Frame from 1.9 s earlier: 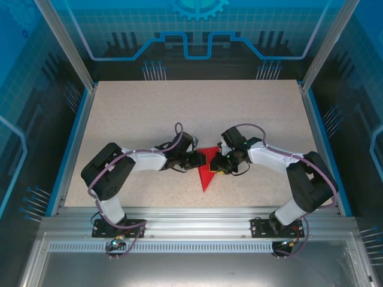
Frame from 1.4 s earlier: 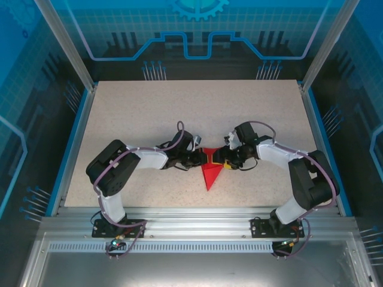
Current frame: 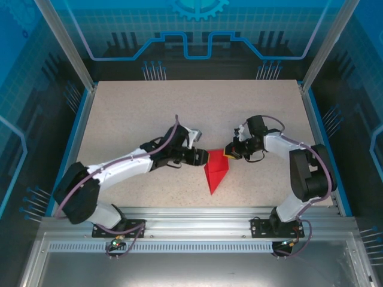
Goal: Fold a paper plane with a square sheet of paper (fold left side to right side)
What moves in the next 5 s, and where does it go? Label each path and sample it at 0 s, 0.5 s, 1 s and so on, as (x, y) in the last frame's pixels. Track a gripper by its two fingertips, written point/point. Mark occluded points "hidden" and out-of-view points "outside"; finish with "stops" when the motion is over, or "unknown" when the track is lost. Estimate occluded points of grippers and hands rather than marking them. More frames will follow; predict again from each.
robot's left gripper: (198, 156)/(208, 159) (215, 178)/(226, 186) (211, 178)/(222, 185) (211, 181)/(216, 184) (212, 182)/(215, 184) (213, 184)/(216, 186) (214, 182)/(217, 183) stops
robot's right gripper: (224, 155)/(224, 155) (224, 156)/(224, 156) (224, 156)/(224, 156) (223, 157)/(223, 157) (223, 157)/(226, 158) (232, 151)/(240, 156) (232, 166)/(239, 170) (223, 170)/(229, 173) (221, 169)/(226, 172) (223, 162)/(229, 166) (219, 165)/(226, 168)

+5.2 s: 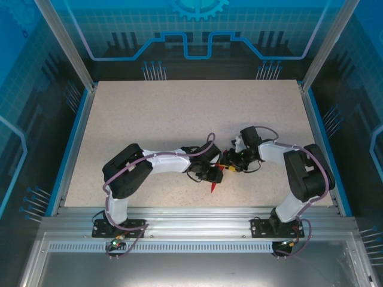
robot's left gripper: (214, 180)/(219, 181) (211, 179)/(220, 180) (209, 173)/(219, 173) (213, 165)/(220, 166) (215, 165)/(217, 165) (214, 166)/(214, 166) (214, 166)/(214, 166) (215, 165)/(215, 165) (215, 165)/(215, 165) (215, 164)/(215, 164) (211, 162)/(216, 162)

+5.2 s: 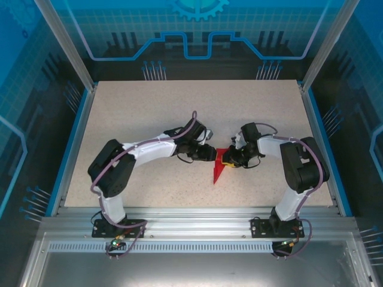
robot's left gripper: (208, 158)/(215, 159) (220, 171)/(224, 171) (221, 178)/(225, 177) (220, 179)/(223, 178) (218, 180)/(221, 180) stops
robot's right gripper: (222, 163)/(225, 165) (222, 163)/(225, 165) (222, 163)/(225, 165) (222, 163)/(225, 165) (222, 163)/(224, 164) (223, 162)/(223, 162) (220, 165)/(220, 165) (221, 160)/(221, 160) (224, 152)/(225, 152) (229, 140)/(230, 141) (222, 158)/(224, 158)

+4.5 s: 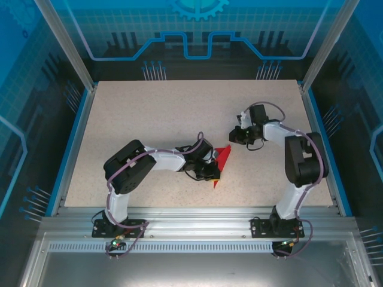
robot's left gripper: (219, 180)/(219, 180) (219, 180)/(219, 180) (217, 181)/(217, 181) (213, 185)/(213, 185) (208, 189)/(209, 189) (205, 183)/(206, 183) (215, 184)/(216, 183) (214, 183)/(214, 183) (214, 183)/(214, 183) (210, 177)/(212, 176) (210, 179)/(213, 178)
robot's right gripper: (229, 140)/(230, 140) (222, 158)/(223, 158) (220, 163)/(221, 163) (220, 164)/(221, 164) (220, 164)/(220, 164) (220, 162)/(221, 163) (220, 161)/(221, 162) (221, 154)/(223, 154) (218, 165)/(219, 166) stops

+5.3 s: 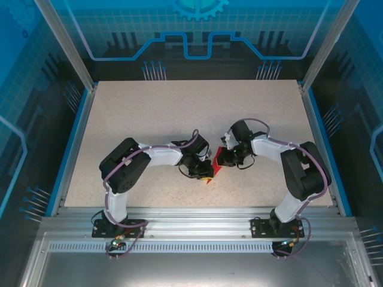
robot's right gripper: (218, 165)/(218, 165) (217, 169)/(218, 169) (225, 163)/(225, 163) (228, 158)/(228, 158) (230, 155)/(230, 155) (232, 151)/(233, 151) (218, 163)/(218, 163) (221, 163)/(222, 163) (227, 158)/(228, 159) (228, 155)/(231, 156) (236, 145)/(242, 148)

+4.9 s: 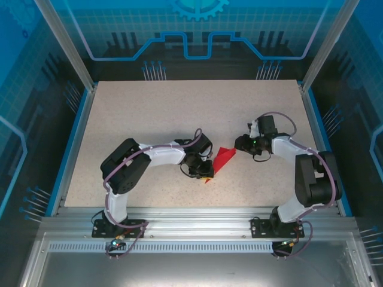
red folded paper: (221, 161) (220, 161) (221, 162) (221, 163) (206, 159) (208, 160) (213, 161) (213, 161) (213, 161) (212, 162) (211, 158)
robot's left gripper: (208, 179)/(211, 178) (199, 157)/(208, 156) (183, 152)/(194, 152) (178, 150)/(189, 150) (166, 140)/(181, 139) (163, 141)/(179, 140) (156, 142)/(178, 140) (155, 144)/(177, 142) stops
robot's right gripper: (236, 146)/(241, 148) (231, 151)/(242, 155) (214, 160)/(226, 164) (226, 167)/(228, 168) (213, 154)/(213, 154) (220, 162)/(224, 162) (215, 165)/(228, 164) (207, 172)/(220, 172) (206, 169)/(213, 169) (208, 171)/(214, 170) (213, 171)/(214, 171)

